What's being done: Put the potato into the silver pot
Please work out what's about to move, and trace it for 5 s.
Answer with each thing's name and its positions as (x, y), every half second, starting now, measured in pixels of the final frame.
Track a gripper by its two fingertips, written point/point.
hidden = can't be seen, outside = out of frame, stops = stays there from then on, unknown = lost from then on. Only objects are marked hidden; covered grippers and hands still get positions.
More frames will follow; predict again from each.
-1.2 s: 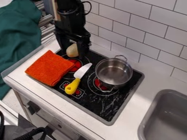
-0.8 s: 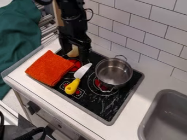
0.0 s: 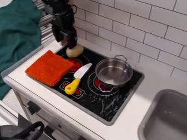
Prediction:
beige potato: (75, 51) (75, 51) (75, 51) (76, 52) (81, 54) (90, 57) (100, 60) (107, 63) (111, 68) (114, 71) (109, 71)
black robot gripper: (59, 41)/(71, 48) (63, 43)/(75, 50) (67, 45)/(78, 51) (69, 50)/(81, 56) (74, 54)/(87, 61) (84, 58)/(97, 65) (93, 62)/(108, 69) (98, 65)/(114, 74) (103, 66)/(119, 76) (107, 60)/(122, 73) (100, 55)/(115, 68)

